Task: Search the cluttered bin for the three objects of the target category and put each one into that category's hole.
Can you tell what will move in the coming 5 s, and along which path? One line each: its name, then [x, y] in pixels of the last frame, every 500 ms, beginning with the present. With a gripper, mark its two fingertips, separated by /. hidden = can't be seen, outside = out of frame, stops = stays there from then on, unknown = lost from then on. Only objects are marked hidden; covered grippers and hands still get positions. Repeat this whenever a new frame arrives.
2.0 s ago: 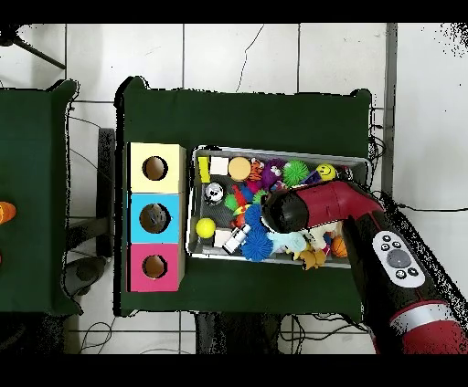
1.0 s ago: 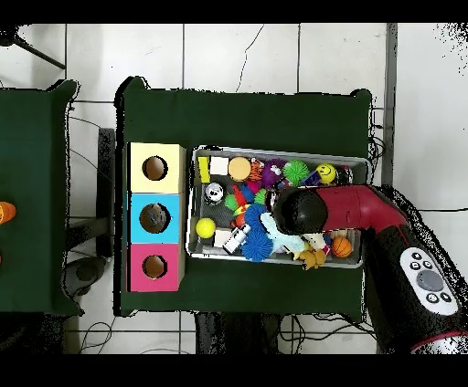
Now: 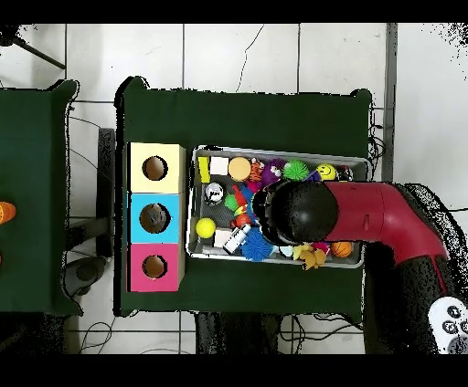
colorful dotted wrapper: hidden [269, 219] [257, 225] [243, 234] [238, 240] [216, 243] [210, 247] stops
green spiky ball: [265, 206] [252, 204] [241, 204] [226, 209] [223, 211] stops
gripper: [284, 205]/[284, 205] [277, 206]/[277, 206] [268, 210]/[276, 210] [265, 223]/[281, 224] [263, 232]/[279, 233] [235, 250]/[251, 249] [219, 255]/[236, 255] [220, 254]/[235, 255] [220, 258]/[235, 259] [218, 256]/[234, 258] [221, 255]/[237, 257]

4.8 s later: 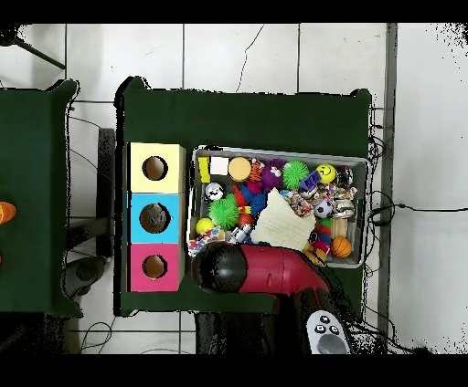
colorful dotted wrapper: [208, 246] [208, 246] [208, 246] [208, 245] [207, 237] [207, 228] [207, 221] [200, 215] hidden hidden hidden
gripper: [221, 254]/[236, 256] [221, 256]/[236, 258] [219, 257]/[234, 259] [217, 258]/[232, 258] [217, 245]/[232, 243] [223, 230]/[223, 230] [217, 230]/[217, 230] [209, 231]/[209, 231] [192, 238]/[192, 238] [166, 231]/[166, 231] [156, 223]/[156, 223]

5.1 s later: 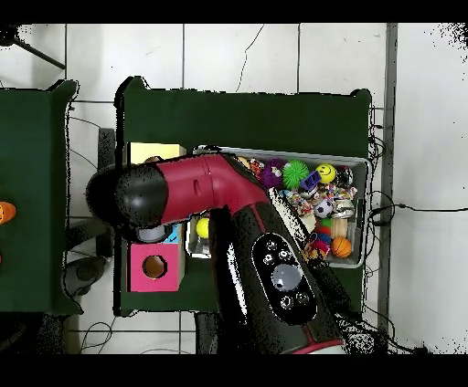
colorful dotted wrapper: hidden hidden [152, 180] [145, 172] [151, 169] [159, 168] [154, 168] stops
gripper: [158, 219]/[158, 219] [169, 203]/[169, 203] [157, 178]/[157, 178] [144, 164]/[144, 164] [167, 164]/[167, 164] [172, 164]/[172, 164] [167, 163]/[167, 163] stops

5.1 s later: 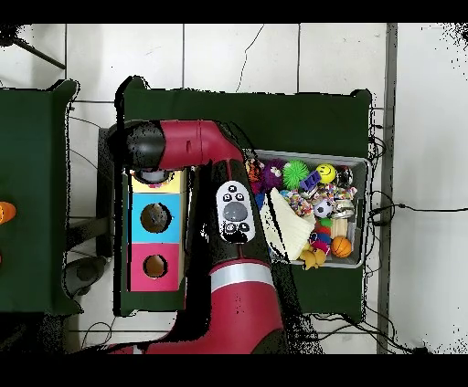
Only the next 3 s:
colorful dotted wrapper: [154, 166] [154, 165] [152, 161] [151, 157] [149, 156] [150, 163] [152, 165]
gripper: [167, 163]/[167, 163] [167, 164]/[167, 164] [168, 165]/[168, 165] [167, 165]/[167, 165] [165, 163]/[165, 163] [151, 167]/[164, 167] [154, 166]/[167, 166]

